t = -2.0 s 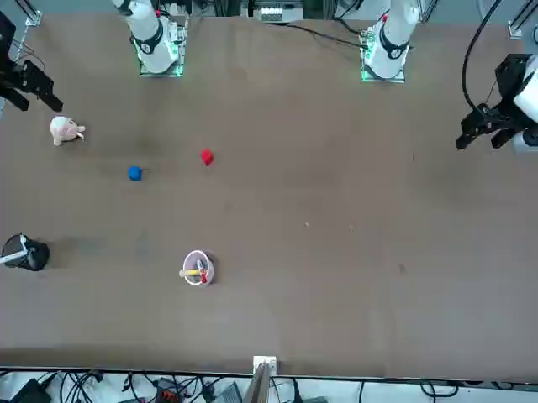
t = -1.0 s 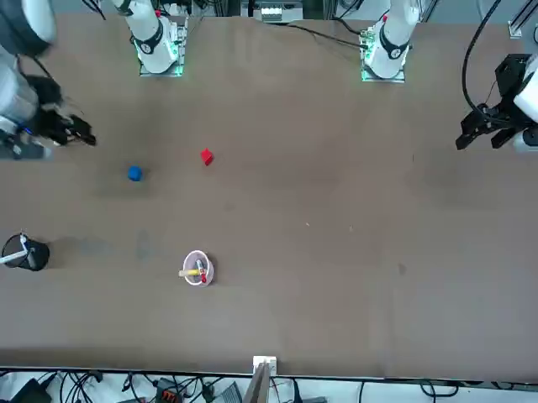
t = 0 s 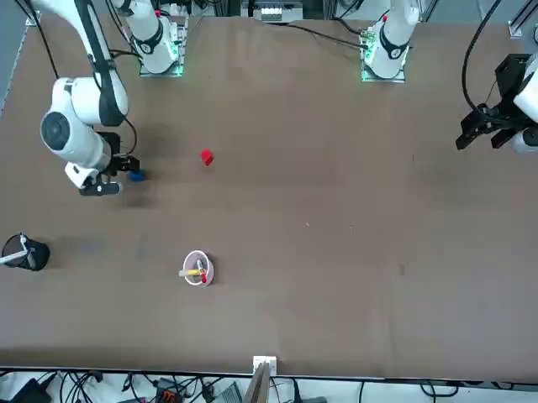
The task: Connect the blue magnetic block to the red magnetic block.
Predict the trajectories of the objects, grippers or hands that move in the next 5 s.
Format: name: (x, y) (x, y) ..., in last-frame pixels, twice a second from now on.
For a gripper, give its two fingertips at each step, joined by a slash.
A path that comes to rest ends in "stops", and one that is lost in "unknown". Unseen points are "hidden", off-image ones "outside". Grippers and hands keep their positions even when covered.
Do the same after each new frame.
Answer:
blue magnetic block: (135, 174) (135, 174) (135, 174) (135, 175) (136, 185) (138, 189) (139, 190) (140, 191) hidden (140, 191) (140, 191)
left gripper: (139, 170)/(115, 172) (144, 173)/(123, 174) (145, 175)/(129, 175) (142, 175)/(129, 175) (143, 185)/(130, 185) (145, 188)/(130, 188) (149, 189)/(130, 190) (161, 181)/(141, 184) (182, 162)/(163, 171) (213, 150)/(197, 164) (217, 151)/(199, 166)

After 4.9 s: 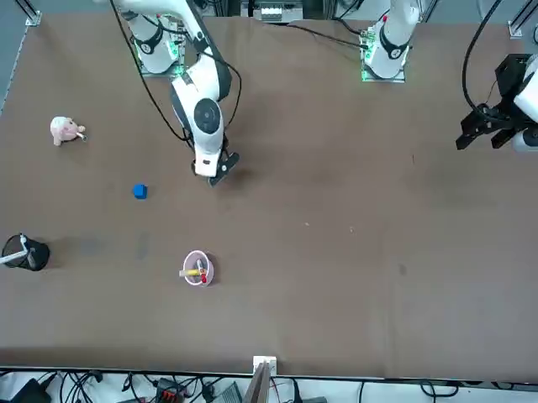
red magnetic block: hidden hidden hidden hidden hidden hidden hidden hidden (170, 192) (163, 194) (157, 192)
left gripper: (218, 151)/(199, 166) (216, 151)/(198, 165) (215, 151)/(199, 165) (212, 152)/(201, 163) (212, 153)/(202, 162) (212, 162)/(201, 167) (198, 179)/(190, 176) (179, 198)/(176, 186) (173, 201)/(171, 186) (166, 203)/(167, 187) (160, 200)/(161, 185)

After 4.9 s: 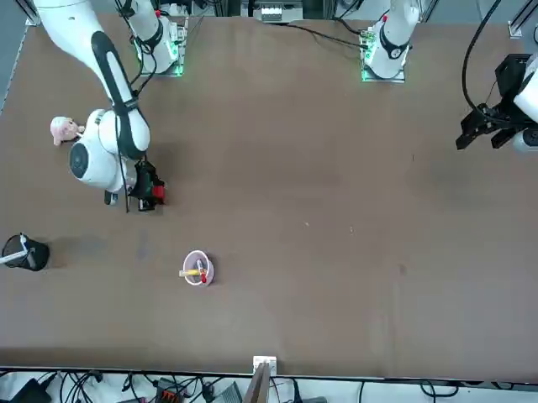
left gripper: (161, 201)/(162, 186) (157, 200)/(159, 185) (153, 199)/(155, 184) (152, 199)/(153, 183) (152, 199)/(155, 182) (153, 206)/(156, 184) (140, 210)/(139, 183) (115, 206)/(104, 179) (95, 192)/(76, 169) (82, 167)/(55, 154) (68, 142)/(34, 139)

